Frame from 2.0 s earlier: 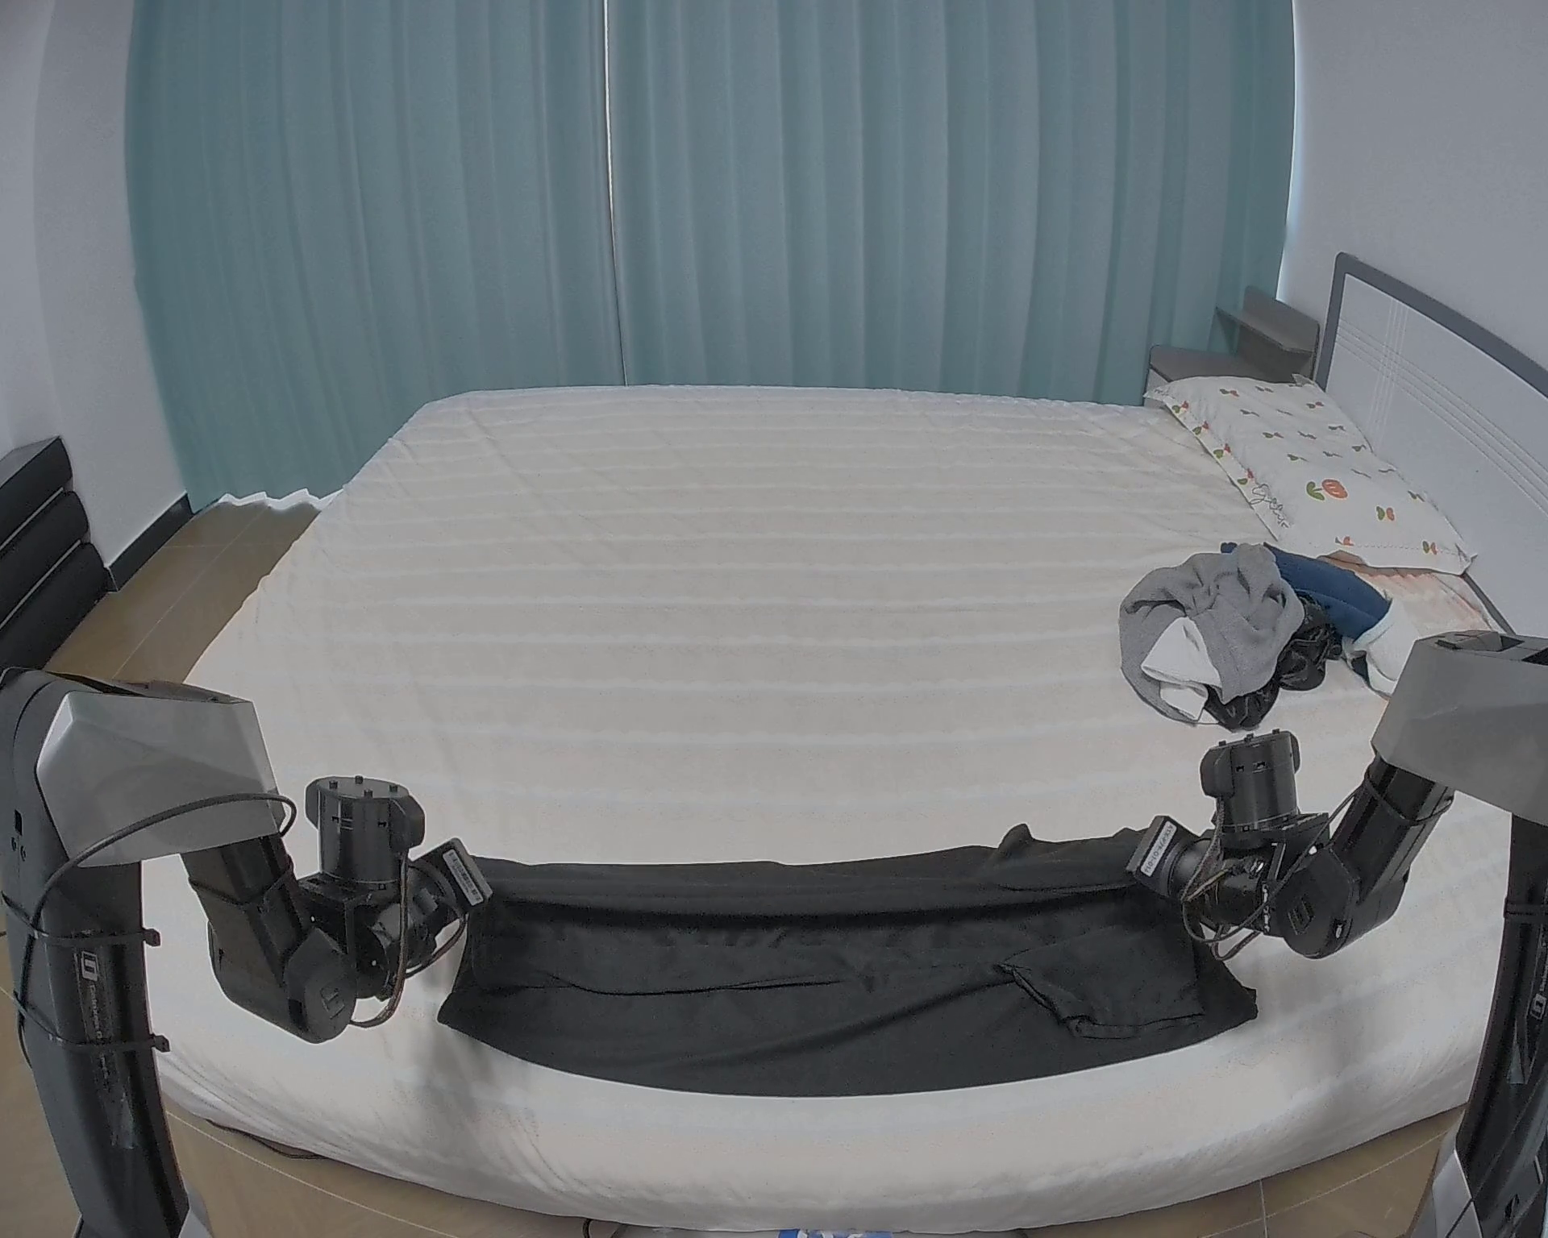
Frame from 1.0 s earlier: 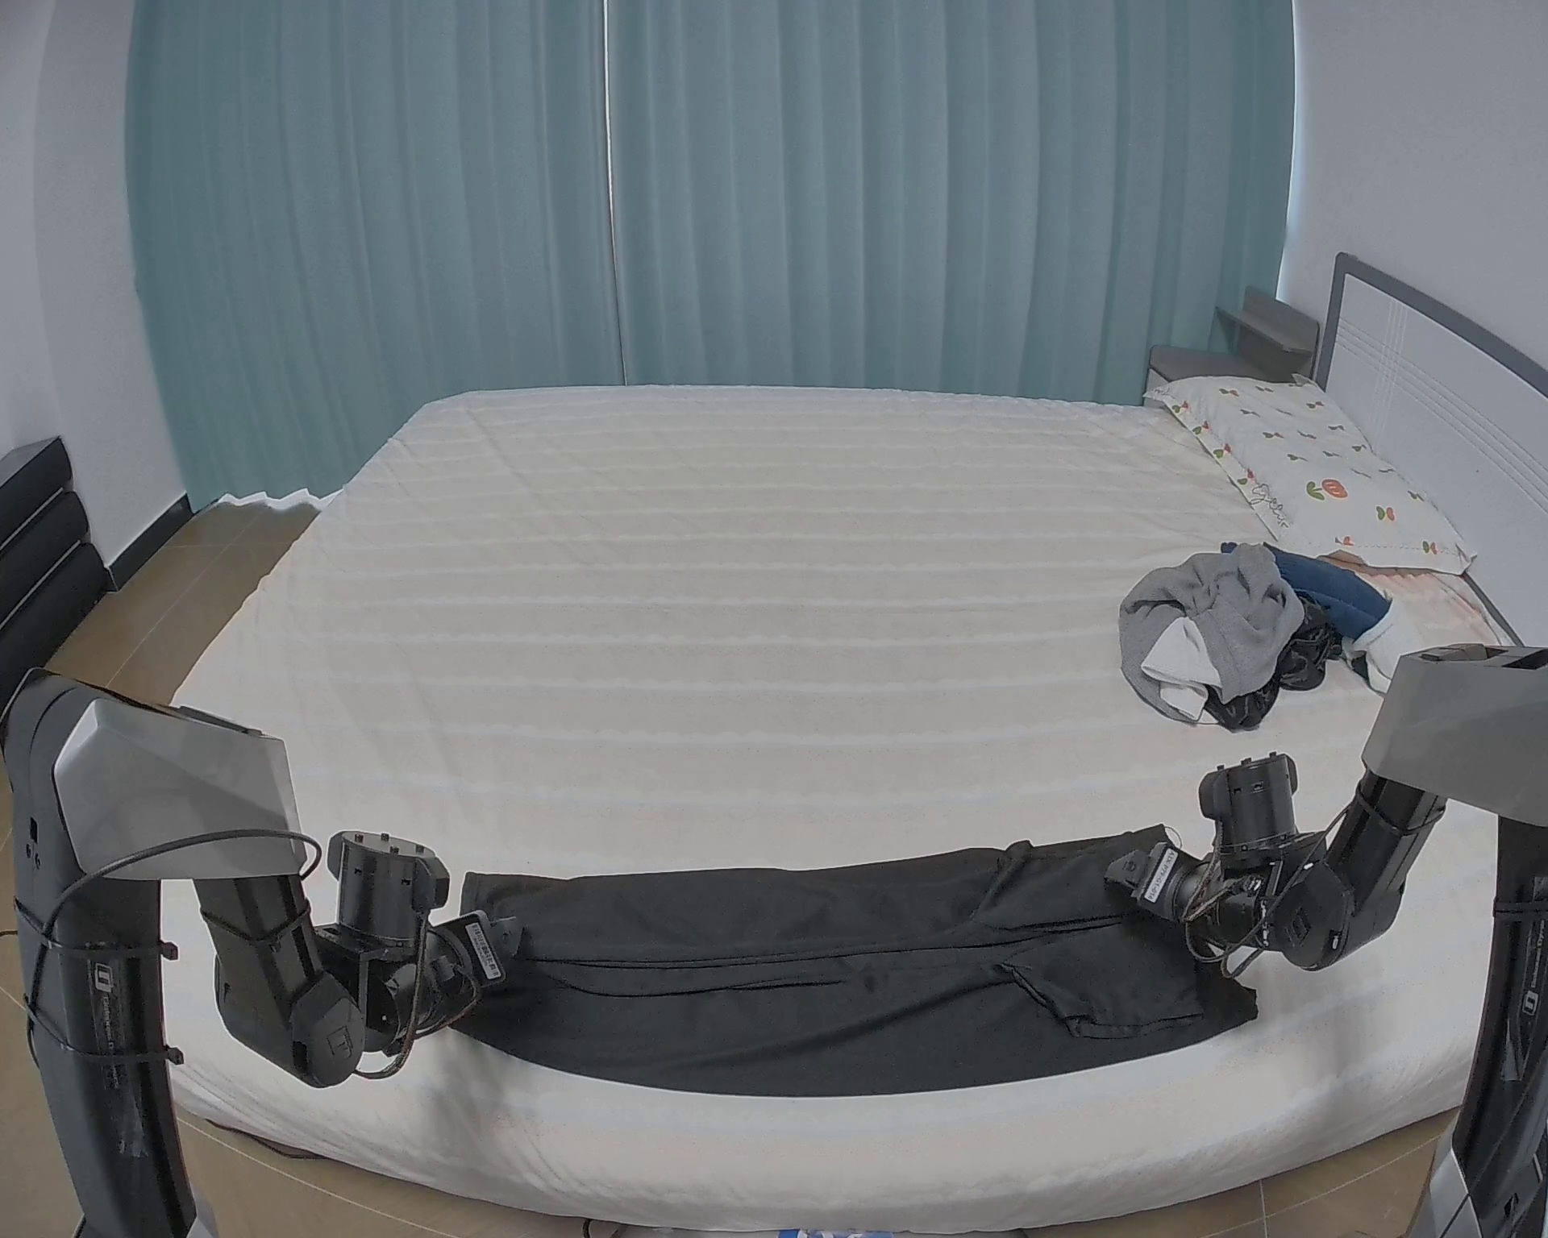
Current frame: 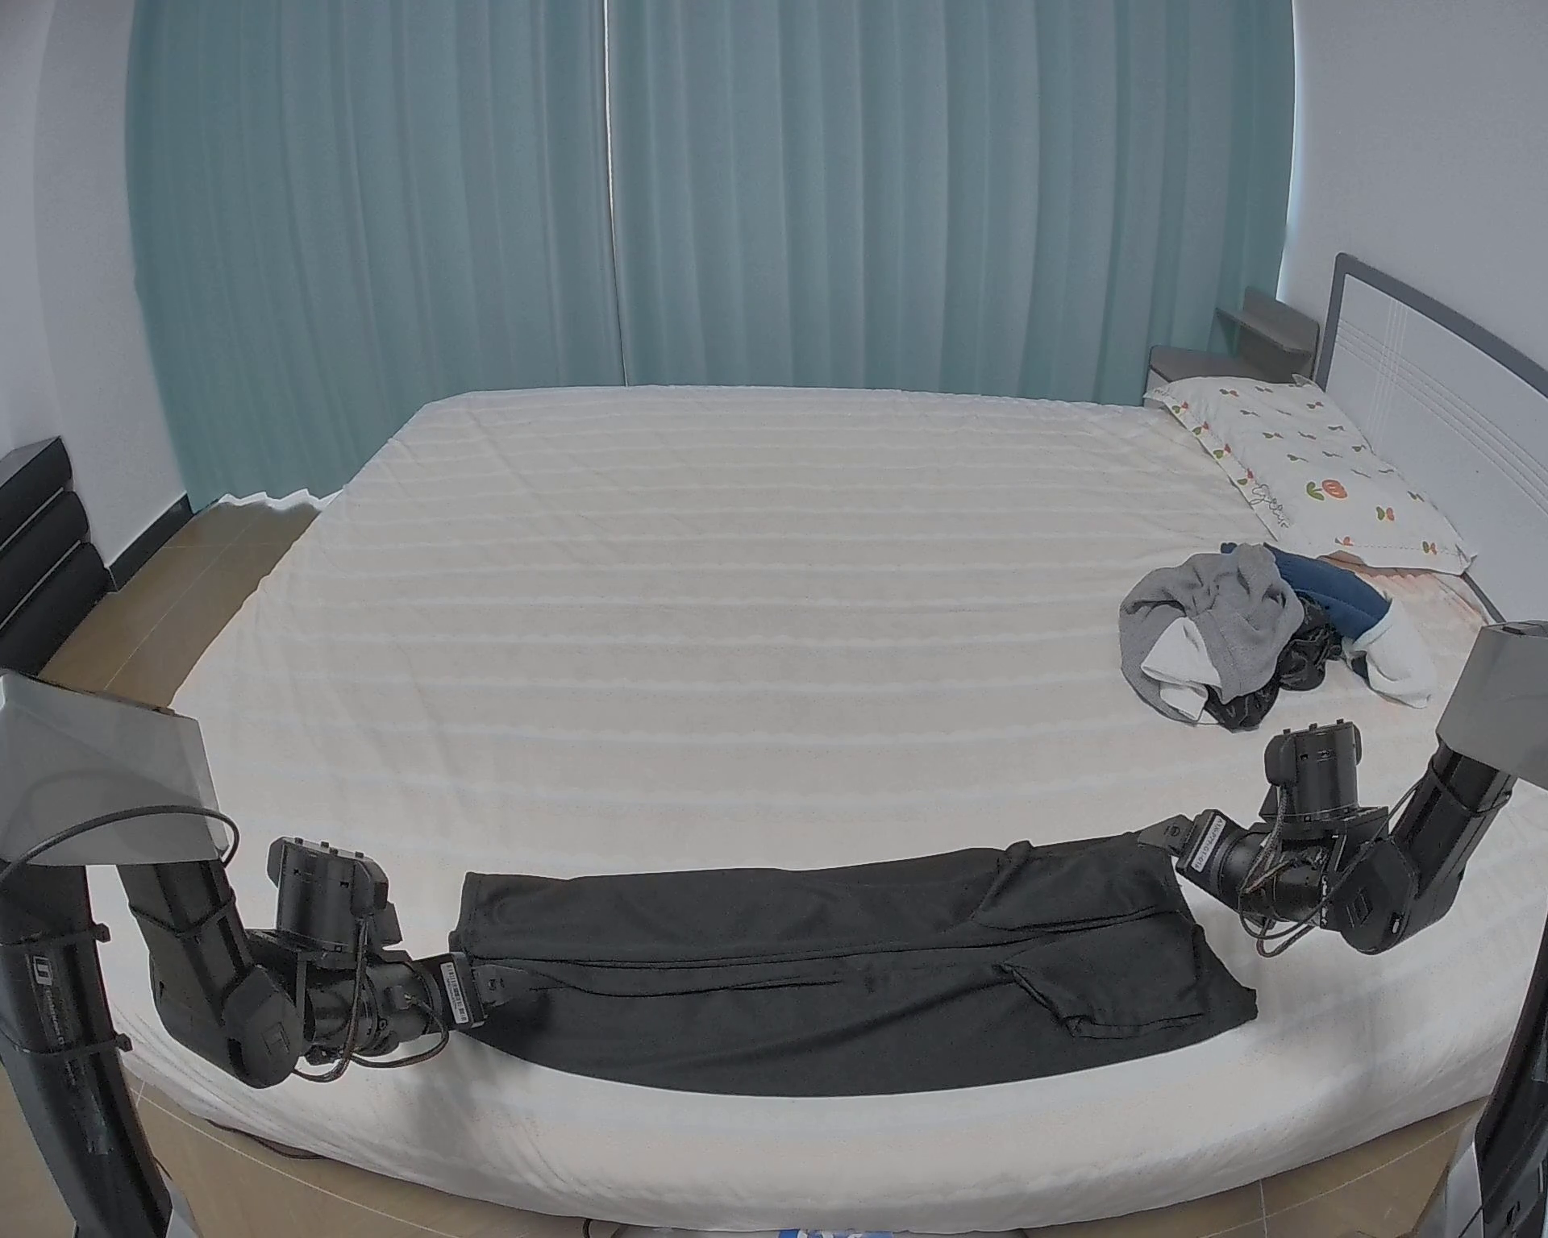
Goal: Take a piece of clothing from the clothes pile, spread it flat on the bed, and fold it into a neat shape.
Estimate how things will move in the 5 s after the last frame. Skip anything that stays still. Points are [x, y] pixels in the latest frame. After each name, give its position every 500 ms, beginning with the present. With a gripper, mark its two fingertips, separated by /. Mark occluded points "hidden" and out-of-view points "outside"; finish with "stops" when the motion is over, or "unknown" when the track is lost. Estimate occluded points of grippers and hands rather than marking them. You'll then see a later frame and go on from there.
robot's left gripper: [430, 997]/[526, 979] [443, 1030]/[449, 1030] [424, 1037]/[445, 1036] [395, 984]/[493, 961] [438, 930]/[526, 893] [454, 956]/[541, 923] [484, 943]/[491, 940] [464, 928]/[471, 925] [478, 935]/[484, 932] [501, 942]/[508, 939] [463, 950]/[538, 922]

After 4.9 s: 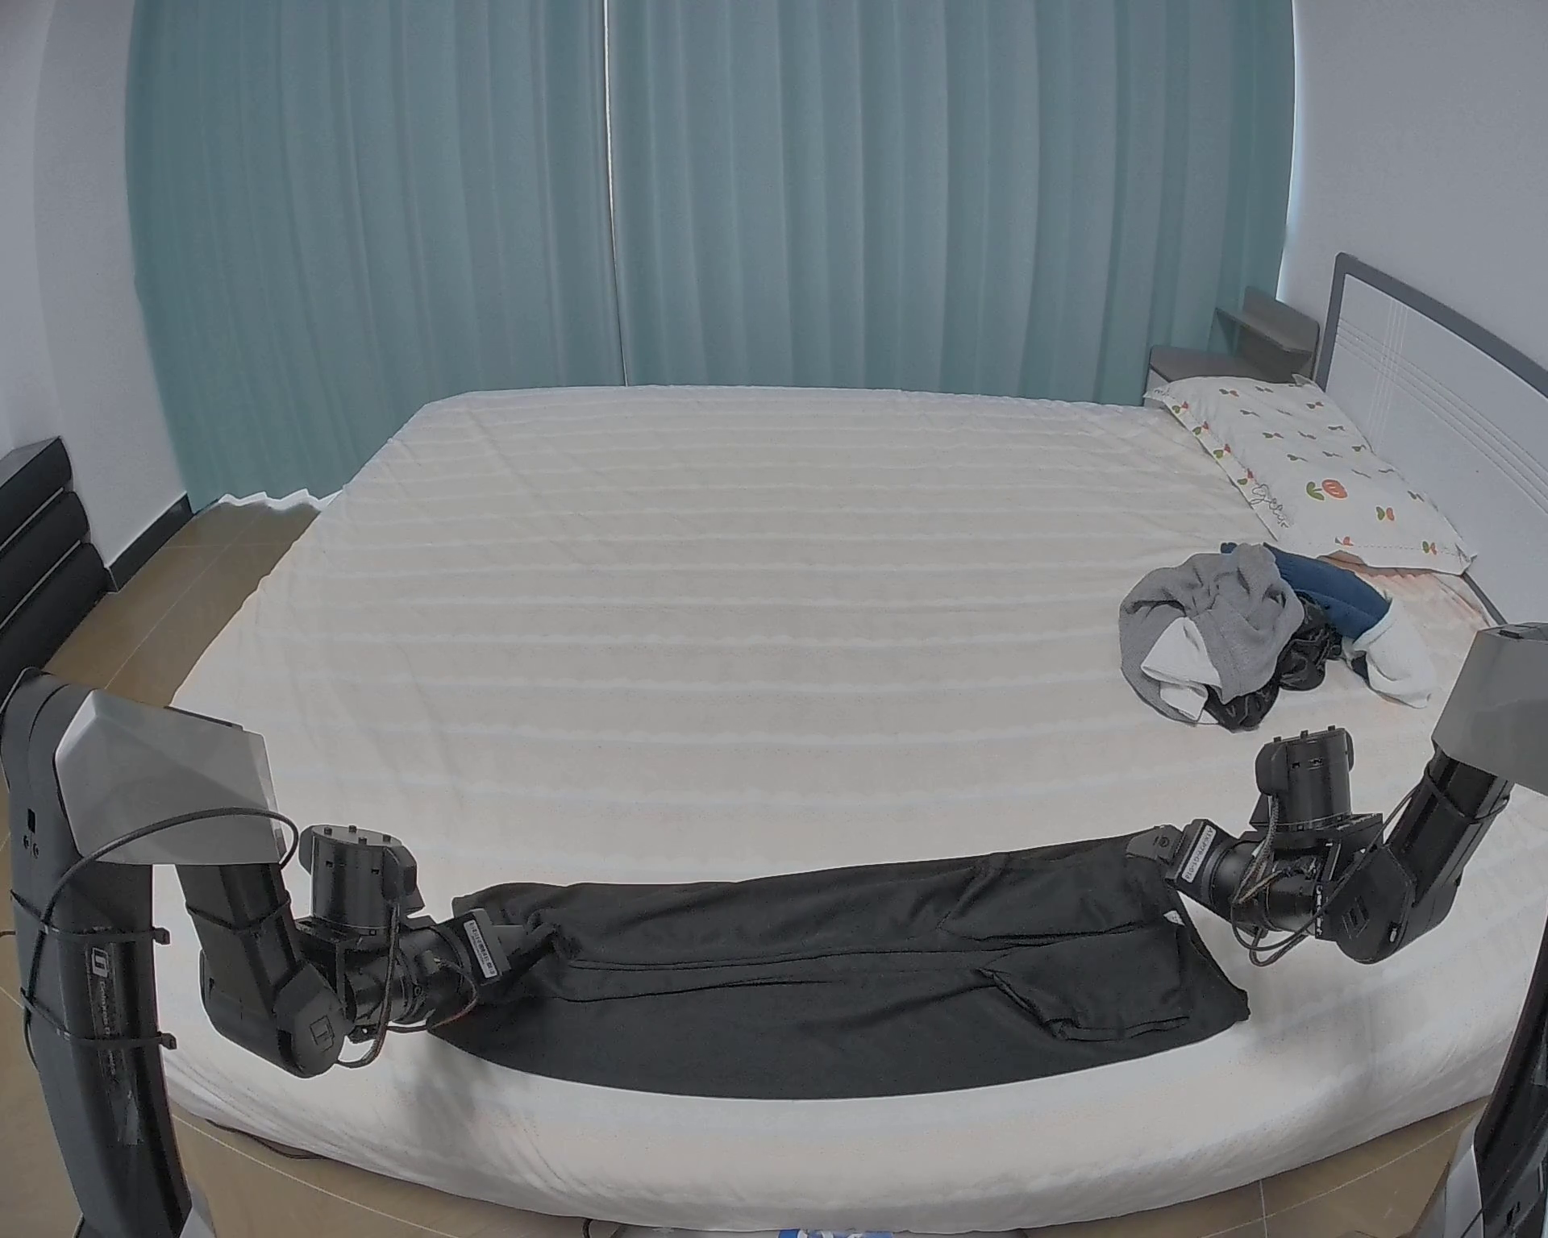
black pants: [847, 974] [847, 974] [847, 974] [847, 974] [847, 974] [837, 979] [817, 979] [817, 974] [813, 945] [806, 944] [760, 948]
robot's left gripper: [477, 948]/[524, 931] [451, 945]/[538, 913] [419, 926]/[508, 898] [474, 945]/[568, 932] [508, 949]/[529, 946] [471, 918]/[482, 916] [448, 907]/[458, 905] [452, 920]/[462, 917] [460, 890]/[470, 886] [493, 877]/[503, 873] [547, 877]/[559, 873]

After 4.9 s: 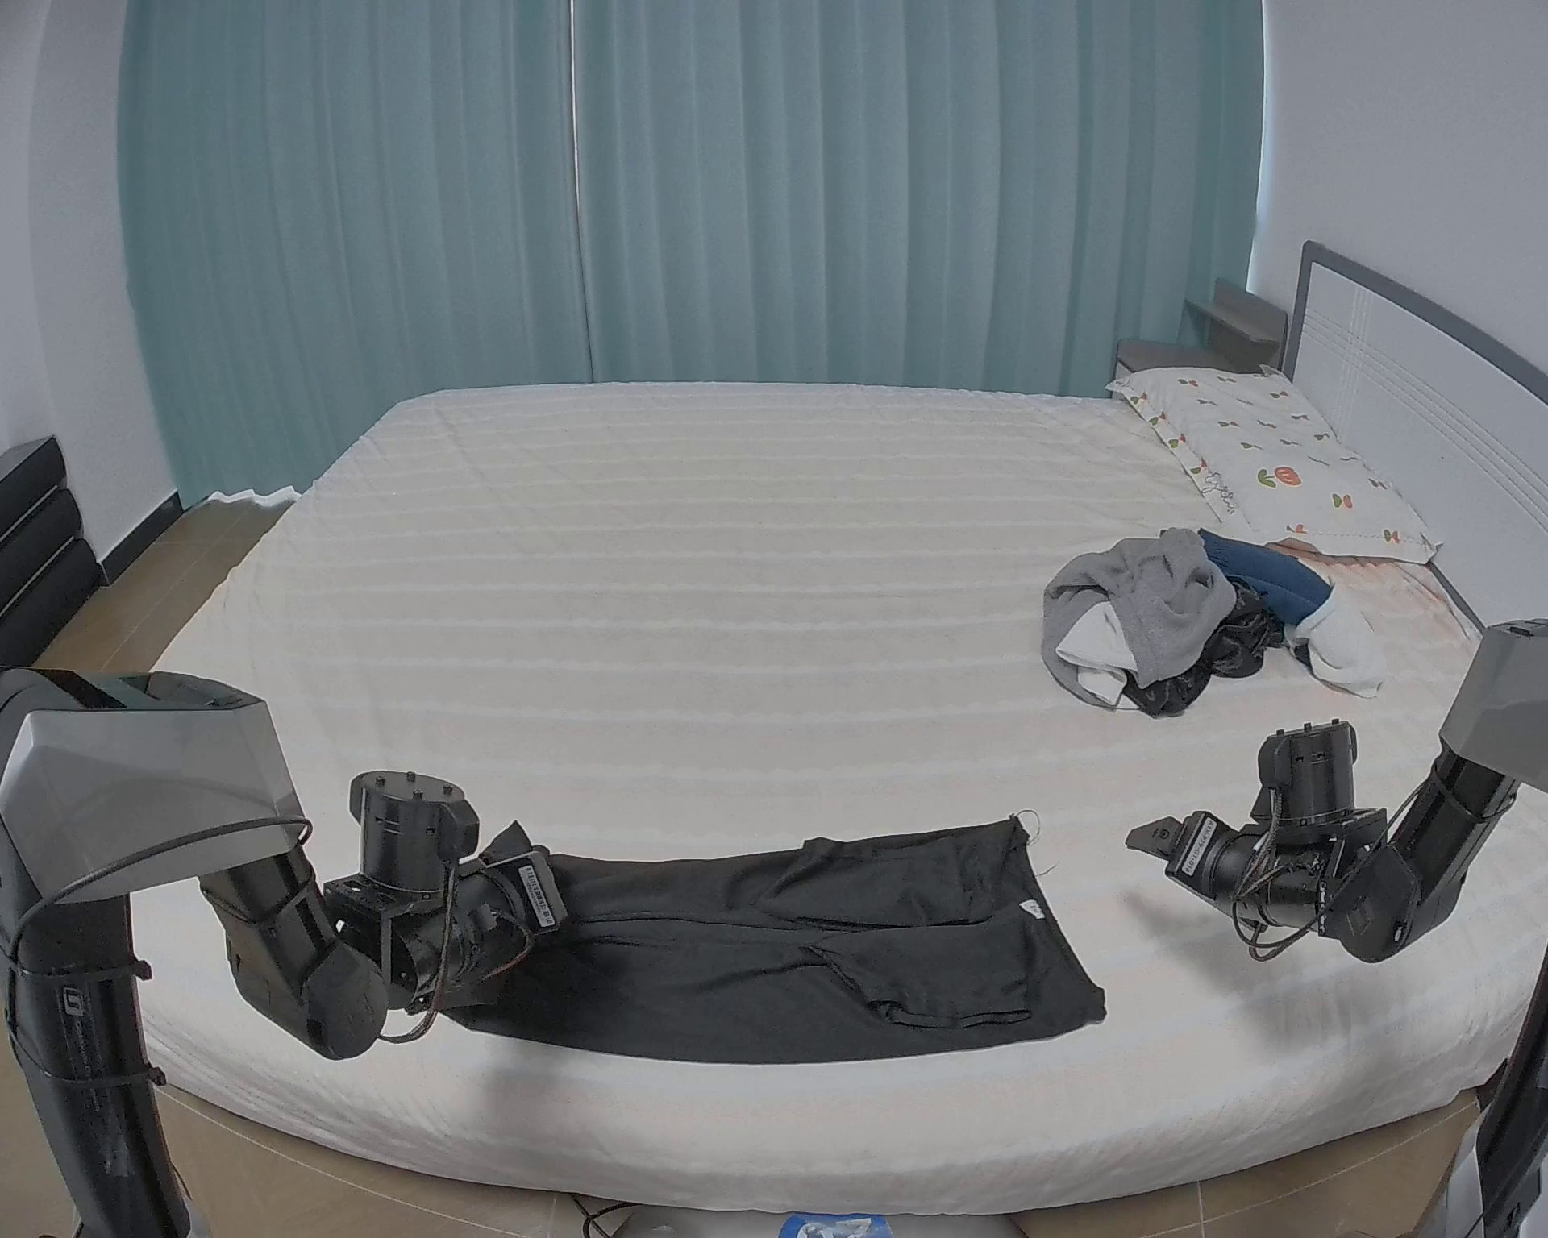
black pants: [772, 948] [715, 949] [668, 951] [656, 955] [648, 955] [650, 944] [659, 912] [709, 901] [785, 903] [862, 906] [894, 919]
robot's left gripper: [535, 877]/[547, 873] [645, 862]/[658, 860] [736, 879]/[750, 877] [697, 902]/[812, 872] [658, 897]/[765, 841] [556, 933]/[630, 854] [521, 936]/[586, 854] [489, 919]/[542, 832] [477, 917]/[525, 829] stops
robot's right gripper: [1137, 829]/[1213, 879] [1132, 830]/[1208, 880] [1127, 834]/[1204, 884] [1124, 836]/[1202, 885] [1123, 838]/[1201, 887] [1119, 842]/[1197, 890] [1110, 845]/[1190, 891] [1088, 851]/[1172, 894] [1043, 873]/[1136, 906] [1032, 880]/[1131, 906] [1012, 897]/[1117, 917]

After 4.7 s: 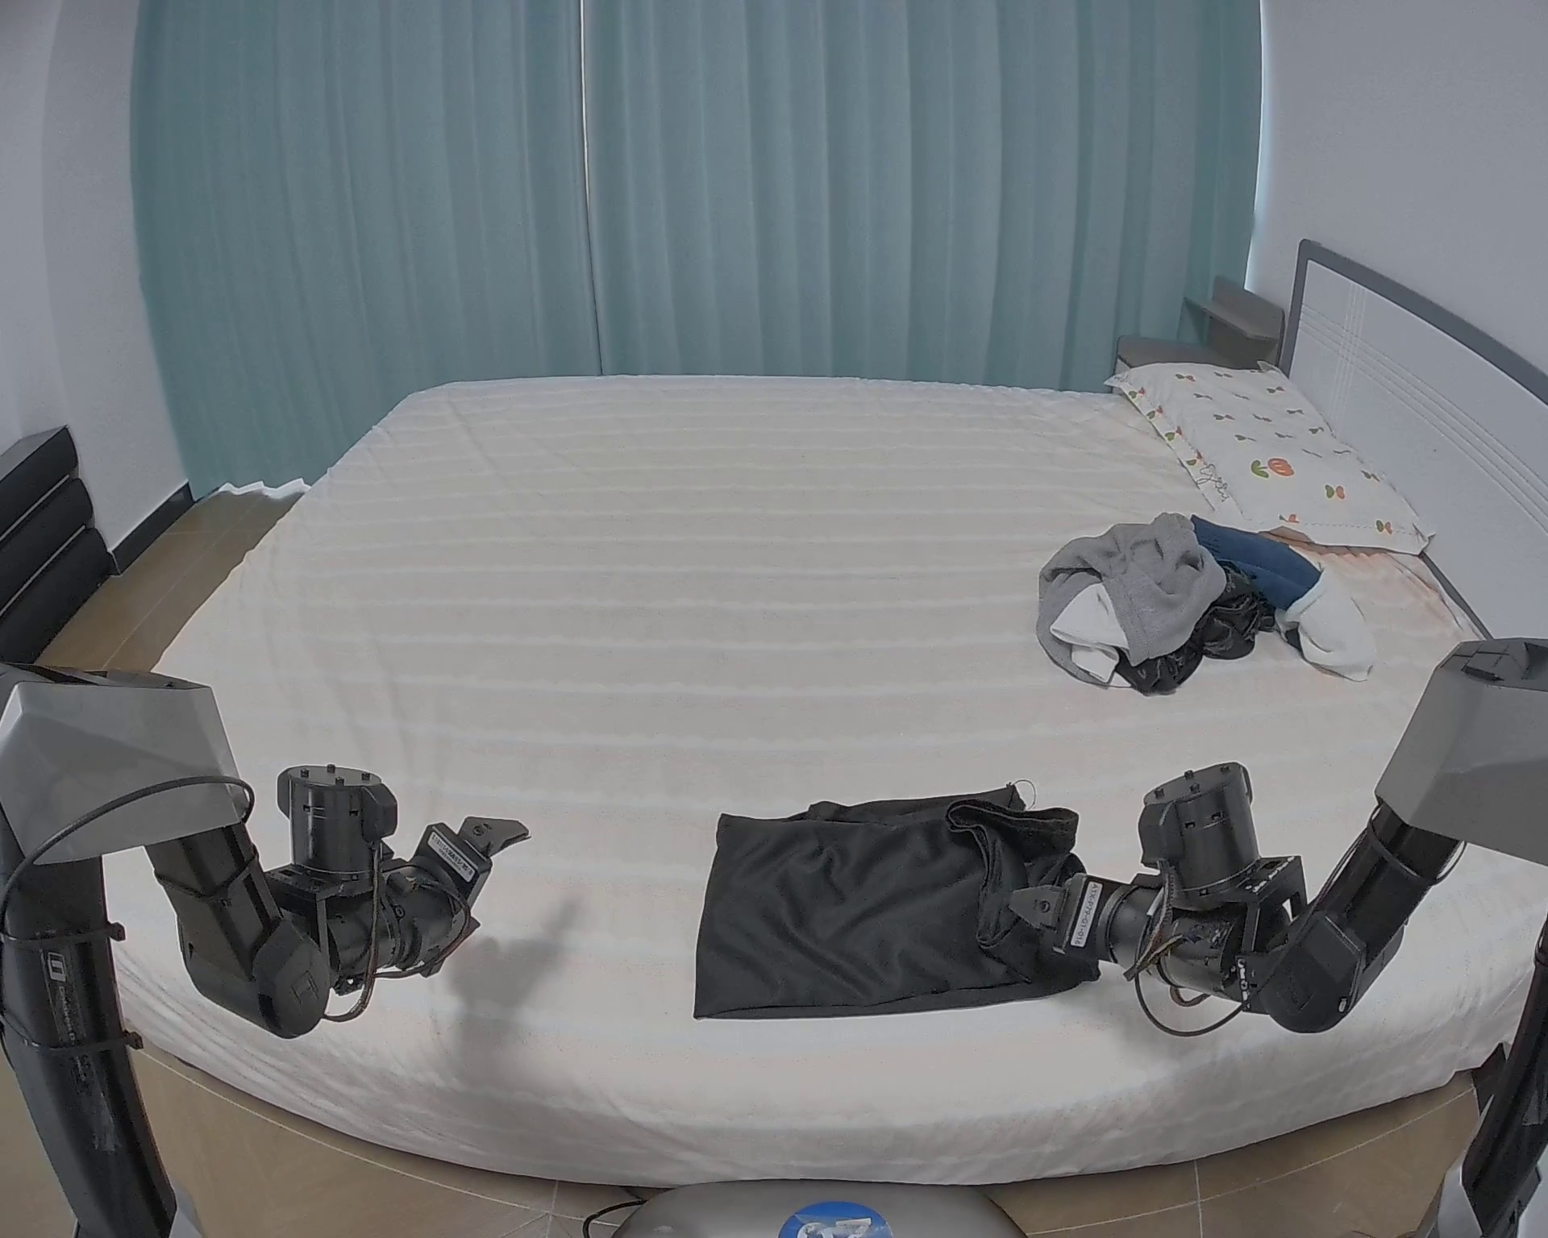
black pants: [893, 907] [895, 927] [897, 948] stops
robot's right gripper: [1024, 885]/[1125, 910] [999, 916]/[1106, 932] [989, 960]/[1099, 968] [1067, 963]/[1173, 967] [1098, 927]/[1199, 939] [1010, 891]/[1122, 893] [964, 877]/[1078, 857] [988, 884]/[1098, 859] [1072, 844]/[1173, 845] [1077, 816]/[1160, 855] [1032, 804]/[1096, 869]

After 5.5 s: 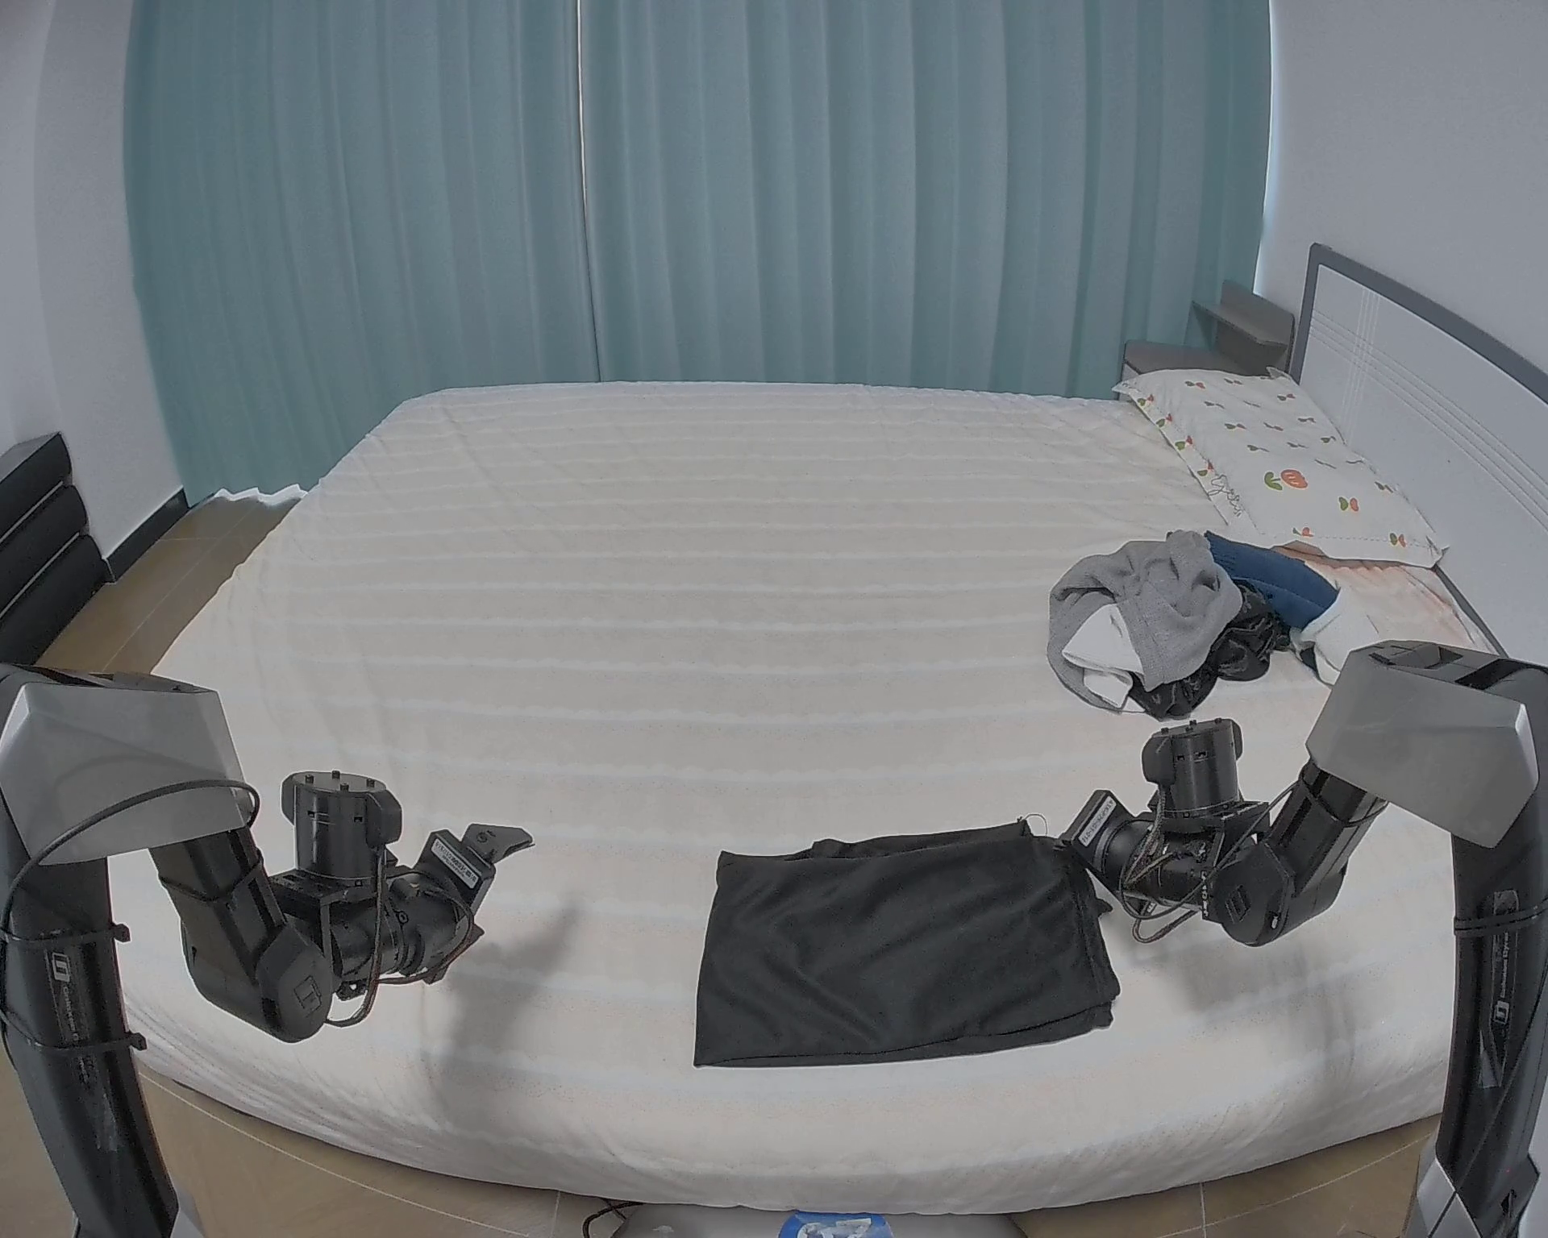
black pants: [902, 945] [907, 943] [912, 943] [910, 935] [904, 900] [903, 892] [906, 897] [912, 905] [917, 914] stops
robot's right gripper: [1066, 831]/[1075, 840] [1095, 827]/[1098, 830] [1096, 819]/[1117, 843] [1070, 875]/[1144, 920] [1062, 883]/[1134, 922] [1086, 913]/[1093, 916] [1111, 931]/[1116, 932] [1079, 911]/[1153, 933] [1062, 803]/[1125, 862] [1056, 797]/[1114, 855] [1093, 826]/[1096, 829]

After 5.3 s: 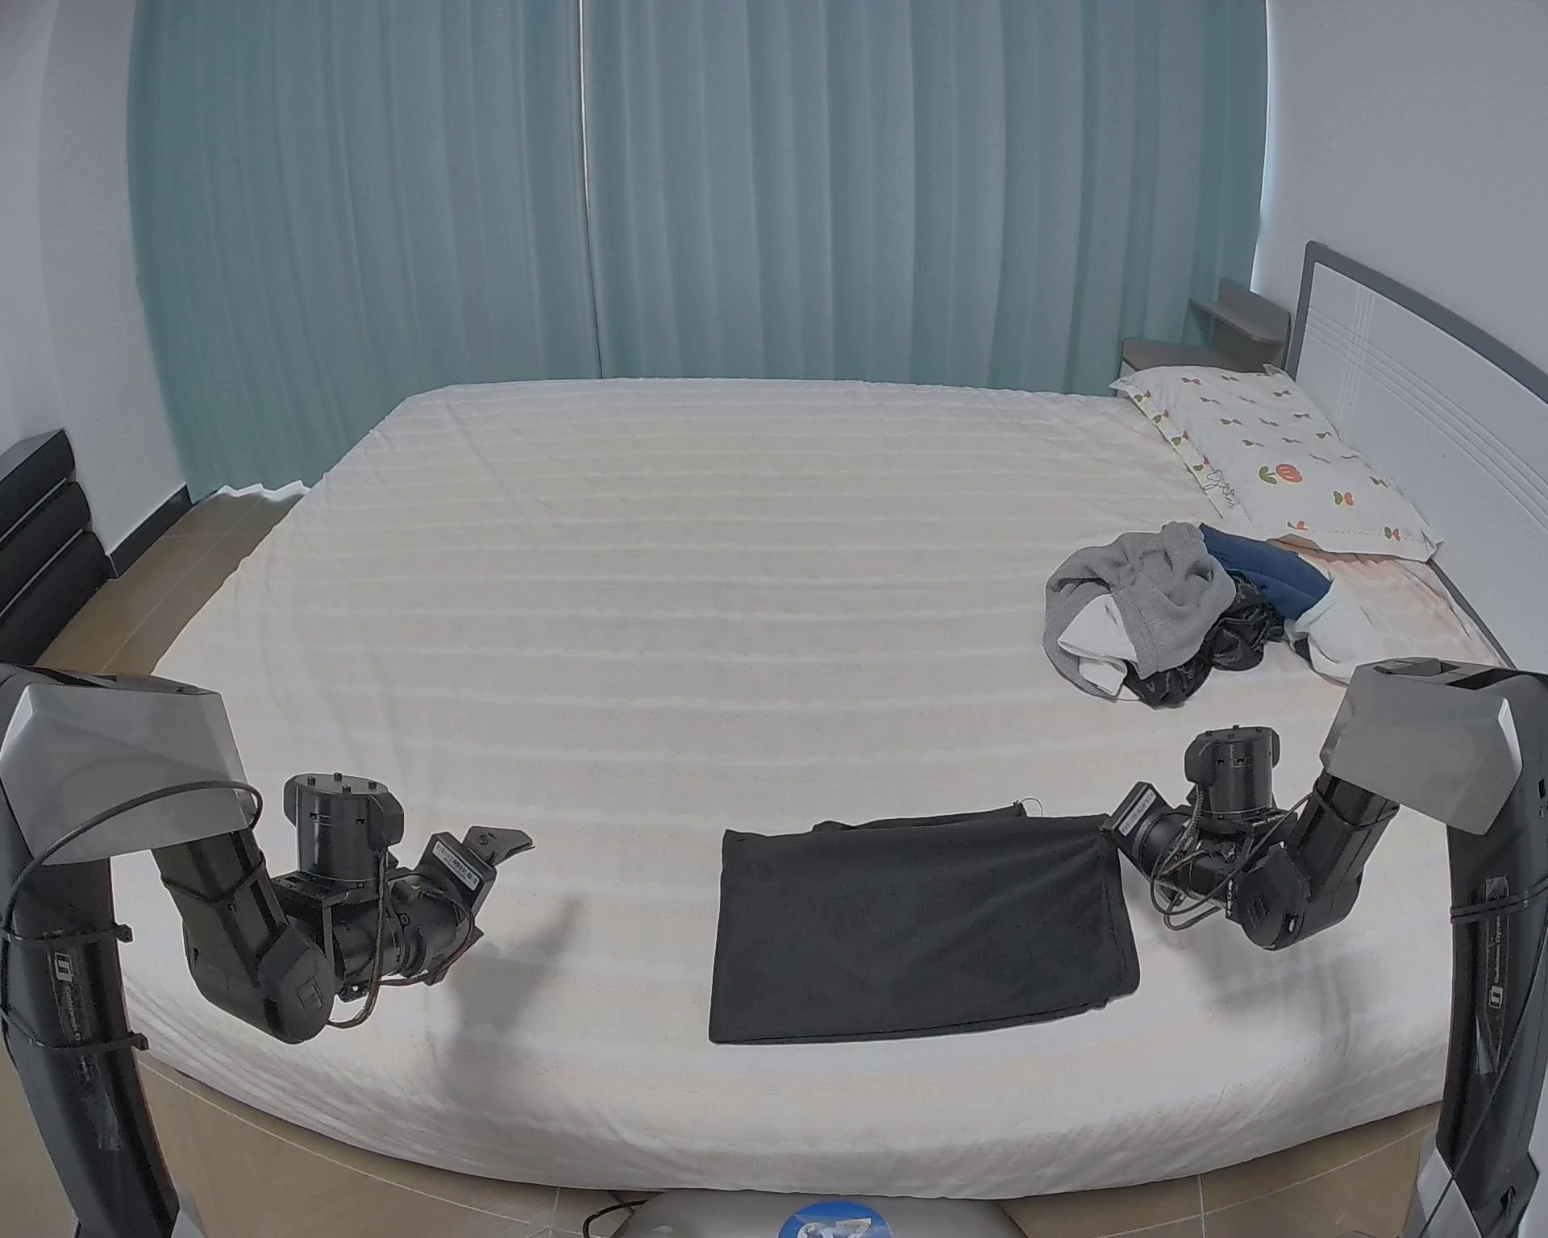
black pants: [922, 926] [922, 924] [922, 922] [914, 908] [905, 892] [825, 898] [745, 904] [743, 905] stops
robot's left gripper: [479, 926]/[527, 840] [479, 926]/[527, 839] [480, 925]/[527, 838] [490, 924]/[538, 837] [512, 936]/[564, 850] [515, 938]/[569, 854] [519, 916]/[581, 840] [522, 896]/[600, 845] [537, 897]/[605, 854] [554, 880]/[559, 876] [546, 868]/[551, 865]
robot's right gripper: [1112, 817]/[1115, 821] [1110, 812]/[1126, 830] [1112, 780]/[1159, 852] [1118, 770]/[1164, 844] [1116, 772]/[1162, 846] [1113, 776]/[1160, 850] [1106, 776]/[1154, 850] stops

